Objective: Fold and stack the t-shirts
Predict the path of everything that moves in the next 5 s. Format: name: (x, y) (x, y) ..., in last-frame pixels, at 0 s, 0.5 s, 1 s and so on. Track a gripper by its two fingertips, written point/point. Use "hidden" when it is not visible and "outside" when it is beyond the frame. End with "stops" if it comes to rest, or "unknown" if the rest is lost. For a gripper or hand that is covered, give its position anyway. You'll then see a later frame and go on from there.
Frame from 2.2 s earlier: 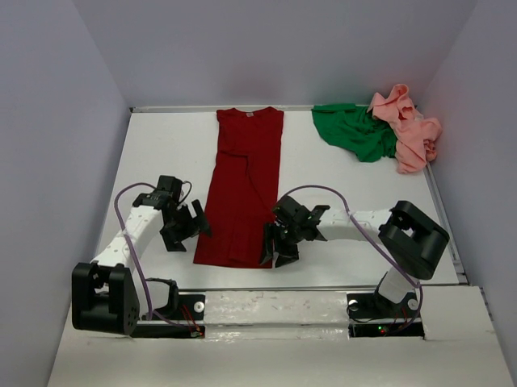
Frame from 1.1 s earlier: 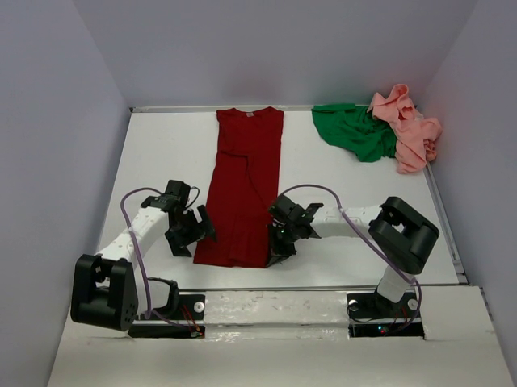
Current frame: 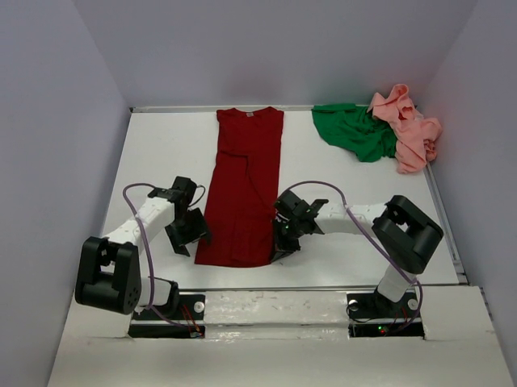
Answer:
red t-shirt: (243, 189) (243, 189) (244, 189) (245, 188) (245, 186) (246, 178) (246, 171) (246, 166) (246, 163) stops
left gripper: (190, 256)/(210, 244) (191, 260)/(212, 248) (201, 260)/(213, 252) (207, 256)/(209, 255) (208, 252)/(210, 251) (211, 235)/(213, 234) (214, 214)/(216, 212) (212, 191)/(215, 190) (213, 178)/(215, 177) (215, 169)/(217, 167) (217, 162)/(219, 160)
right gripper: (271, 260)/(272, 261) (272, 259)/(274, 260) (273, 258)/(275, 259) (273, 256)/(275, 257) (273, 252)/(275, 252) (272, 236)/(274, 236) (272, 214)/(273, 215) (273, 198)/(275, 199) (275, 185)/(276, 185) (276, 174)/(277, 175) (276, 164)/(278, 166)

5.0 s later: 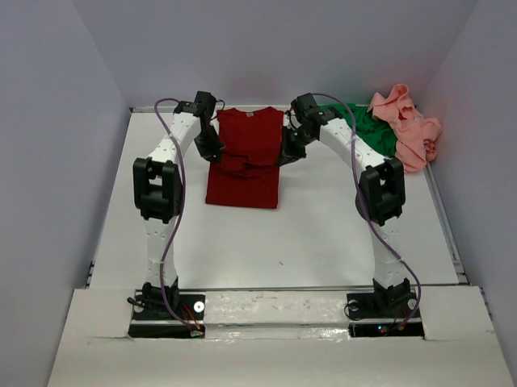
left gripper: (217, 162)/(219, 160) (218, 159)/(221, 157) (218, 157)/(221, 156) (217, 157)/(219, 155) (212, 157)/(224, 151) (210, 164)/(230, 153) (223, 180)/(233, 174) (233, 191)/(235, 189) (233, 191)/(235, 188) (232, 193)/(234, 191) (231, 196)/(234, 194)
right gripper: (276, 164)/(278, 166) (275, 162)/(277, 164) (279, 158)/(280, 160) (277, 157)/(279, 158) (274, 154)/(279, 156) (271, 151)/(278, 155) (271, 154)/(275, 157) (268, 158)/(269, 159) (256, 162)/(258, 164) (246, 166)/(248, 168) (236, 170)/(238, 172)

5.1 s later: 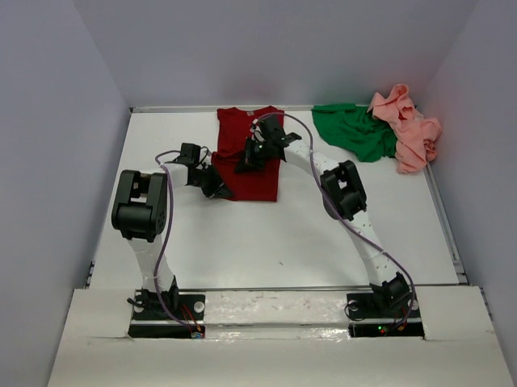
red t-shirt: (246, 156) (245, 161) (243, 166) stops
left gripper: (231, 197)/(233, 194) (228, 206)/(230, 203) (225, 212)/(228, 209) (226, 210)/(228, 208) (227, 207)/(229, 205) (227, 207)/(229, 205) (226, 210)/(227, 207) (224, 212)/(226, 210) (222, 215)/(225, 214) (220, 218)/(223, 215) (216, 212)/(221, 208)
right gripper: (234, 171)/(236, 173) (239, 149)/(241, 151) (244, 138)/(246, 140) (243, 161)/(245, 162) (231, 186)/(233, 187) (229, 188)/(231, 189) (230, 180)/(231, 181) (231, 170)/(233, 172) (232, 161)/(234, 163) (237, 145)/(240, 147) (244, 132)/(249, 136)

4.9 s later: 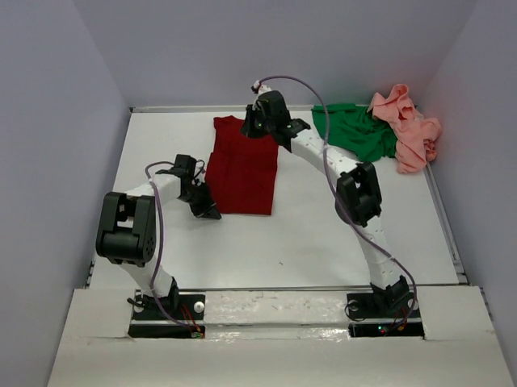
left gripper: (219, 219)/(221, 217) (205, 183)/(219, 175) (183, 212)/(198, 193) (170, 201)/(191, 186) (167, 209)/(189, 195) (165, 210)/(187, 196) (167, 210)/(188, 196) (168, 210)/(190, 196) (173, 211)/(193, 197) (188, 213)/(206, 200) (193, 208)/(206, 199)
right gripper: (241, 131)/(244, 135) (259, 132)/(270, 140) (279, 164)/(301, 164) (280, 201)/(305, 204) (275, 212)/(293, 221) (263, 210)/(278, 220) (264, 211)/(274, 218) (265, 212)/(270, 216) (265, 213)/(266, 214) stops

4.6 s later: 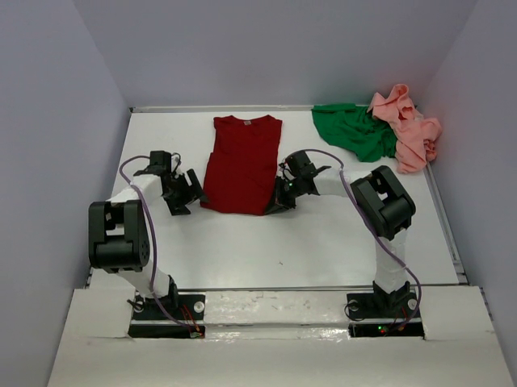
red t-shirt: (243, 167) (243, 167) (243, 167) (243, 167) (242, 167) (255, 188) (260, 195) (264, 199) (267, 203) (267, 200) (267, 196)
left gripper: (191, 213)/(208, 201) (194, 207)/(205, 199) (200, 209)/(207, 202) (204, 208)/(207, 205) (204, 209)/(207, 207) (225, 236)/(227, 234) (232, 237)/(234, 235) (235, 232)/(238, 230) (239, 227)/(242, 225) (228, 213)/(230, 210) (229, 190)/(232, 189)
right gripper: (263, 213)/(265, 214) (263, 213)/(265, 214) (263, 213)/(265, 214) (263, 213)/(265, 214) (267, 213)/(268, 215) (289, 234)/(291, 236) (296, 236)/(298, 238) (299, 233)/(300, 235) (301, 230)/(303, 231) (298, 218)/(300, 220) (299, 197)/(301, 198)

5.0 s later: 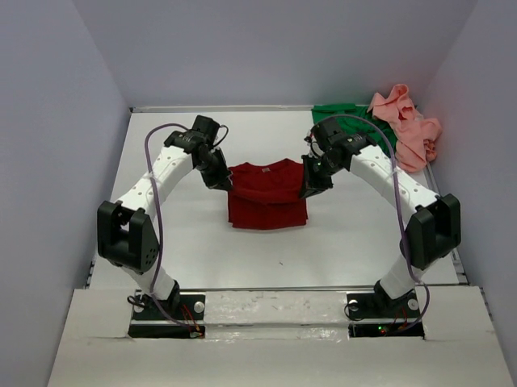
red t-shirt: (267, 196) (267, 186) (268, 169) (268, 172) (271, 194) (275, 216) (278, 216) (276, 208) (274, 205) (276, 201) (277, 197)
left gripper: (229, 190)/(232, 189) (233, 174)/(235, 173) (230, 161)/(233, 160) (230, 174)/(233, 171) (230, 219)/(232, 217) (232, 252)/(234, 250) (239, 234)/(242, 231) (238, 204)/(241, 202) (233, 190)/(235, 188) (237, 185)/(240, 183) (241, 174)/(244, 173)
right gripper: (299, 197)/(301, 198) (298, 181)/(300, 182) (300, 164)/(301, 166) (300, 179)/(301, 180) (307, 223)/(308, 225) (315, 257)/(317, 259) (316, 244)/(318, 246) (313, 215)/(314, 216) (309, 193)/(311, 195) (306, 181)/(309, 183) (309, 179)/(311, 181)

